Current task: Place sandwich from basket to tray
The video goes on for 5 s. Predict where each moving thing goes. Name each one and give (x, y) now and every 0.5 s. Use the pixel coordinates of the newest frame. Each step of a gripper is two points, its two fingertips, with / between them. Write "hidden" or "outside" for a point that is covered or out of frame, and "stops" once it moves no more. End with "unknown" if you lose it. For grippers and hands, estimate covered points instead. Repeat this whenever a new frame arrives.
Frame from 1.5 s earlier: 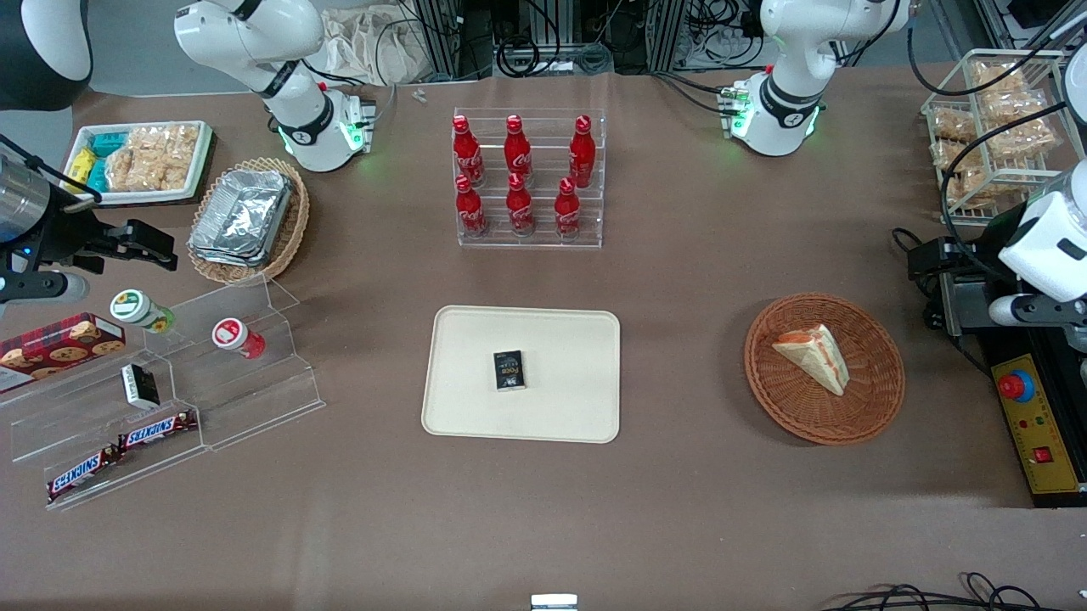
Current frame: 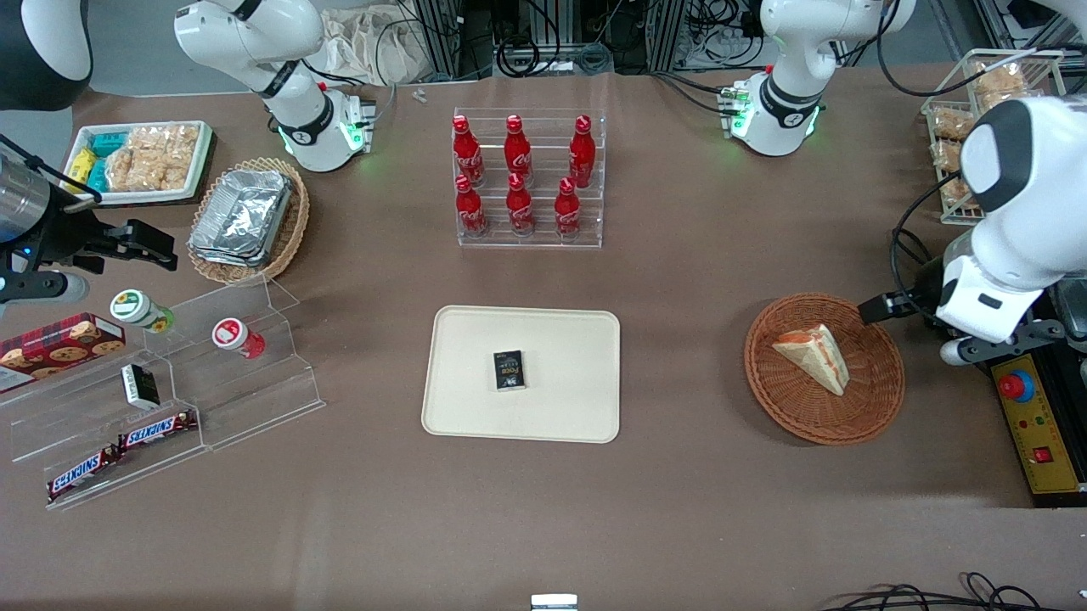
wrapped triangular sandwich: (815, 356) (815, 356) (815, 356) (815, 356) (821, 350) (829, 342) (831, 333) (776, 323) (721, 312) (651, 329) (610, 352)
gripper: (868, 328)/(922, 314) (851, 357)/(889, 328) (834, 372)/(862, 337) (820, 362)/(844, 329) (817, 364)/(837, 335) (820, 351)/(825, 343) (847, 329)/(852, 323) (871, 293)/(879, 289) (761, 276)/(770, 276) (645, 309)/(654, 310) (609, 340)/(616, 340)

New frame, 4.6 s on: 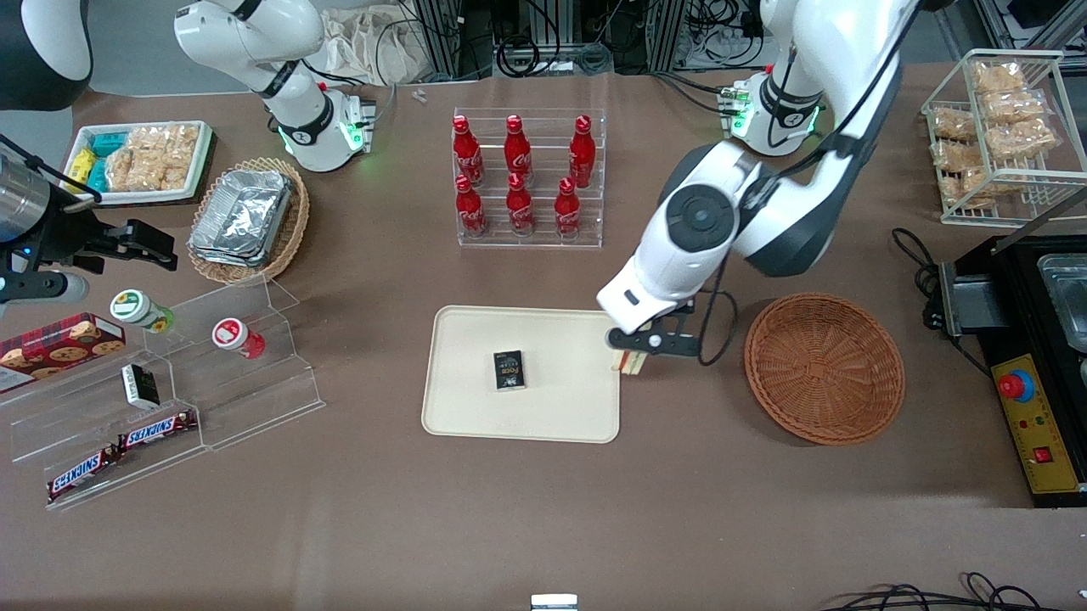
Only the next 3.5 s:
wrapped triangular sandwich: (632, 339) (603, 356) stops
gripper: (633, 320)/(641, 321) (605, 344)/(613, 345) (601, 351)/(609, 352) (590, 352)/(623, 353) (626, 344)/(679, 341) (746, 279)/(811, 285) (836, 275)/(907, 281) (876, 284)/(949, 294)

